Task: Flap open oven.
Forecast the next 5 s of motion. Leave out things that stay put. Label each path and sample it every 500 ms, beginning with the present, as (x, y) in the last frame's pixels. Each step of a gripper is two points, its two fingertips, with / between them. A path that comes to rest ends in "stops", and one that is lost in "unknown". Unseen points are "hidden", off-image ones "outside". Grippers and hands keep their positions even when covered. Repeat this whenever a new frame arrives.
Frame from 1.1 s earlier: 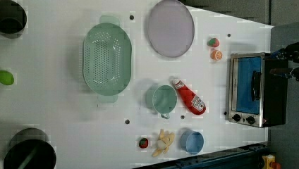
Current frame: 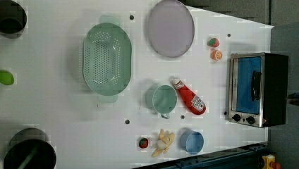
blue oven door with black handle: (249, 85) (249, 85) (249, 85) (249, 85) (249, 85) (249, 85) (248, 85) (242, 85) (231, 85) (223, 84) (222, 84)
robot gripper: (287, 101)/(287, 97) (283, 98)/(283, 96) (276, 87)/(276, 85) (266, 88)/(266, 86) (258, 89)/(258, 87) (254, 90)/(254, 88) (251, 89)/(251, 87) (239, 87)/(239, 85) (220, 86)/(220, 84) (208, 86)/(208, 84) (210, 78)/(210, 75)

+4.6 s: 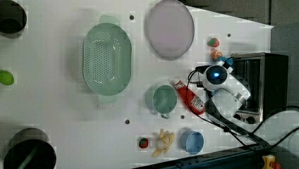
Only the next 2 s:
robot gripper: (207, 86)/(207, 84) (211, 76)/(211, 72) (237, 85)/(236, 81) (263, 94)/(261, 89) (277, 99)/(274, 94)

